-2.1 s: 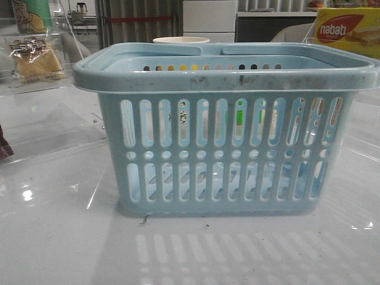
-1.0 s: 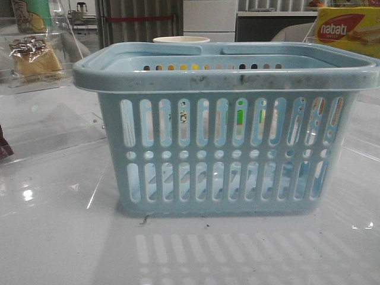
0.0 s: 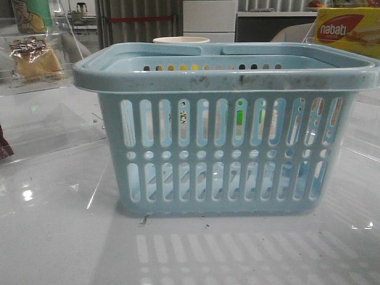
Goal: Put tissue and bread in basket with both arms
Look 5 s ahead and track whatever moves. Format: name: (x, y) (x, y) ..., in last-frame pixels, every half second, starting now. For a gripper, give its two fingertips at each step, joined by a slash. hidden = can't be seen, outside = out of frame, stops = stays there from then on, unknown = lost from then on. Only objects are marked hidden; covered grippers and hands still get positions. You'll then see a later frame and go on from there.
black tissue pack: hidden hidden hidden hidden hidden hidden hidden hidden hidden (245, 24) (272, 122)
right gripper: outside outside outside outside outside outside outside outside outside (228, 8)/(256, 9) (226, 12)/(266, 12)

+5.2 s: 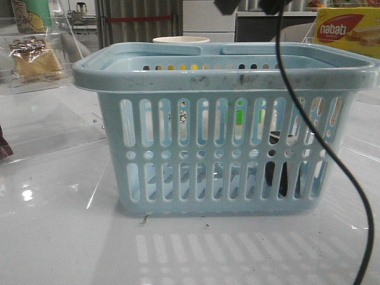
bread in clear wrapper: (36, 60) (36, 60) (36, 60) (36, 60) (36, 60) (38, 60) (36, 57) hidden hidden hidden (194, 115)
left gripper: outside outside outside outside (29, 49)/(0, 45) (38, 60)/(5, 59) (28, 58)/(10, 57) outside outside outside (192, 91)/(168, 92)

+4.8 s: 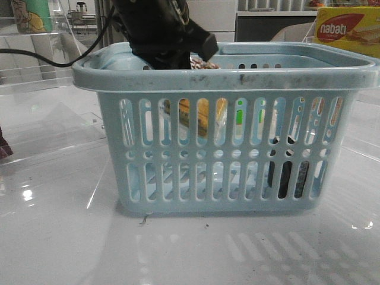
bread in clear wrapper: (195, 102) (192, 138) (186, 145) (184, 148) stops
left gripper: (187, 88)/(175, 89) (201, 96)/(157, 98) outside outside outside outside outside outside outside outside outside

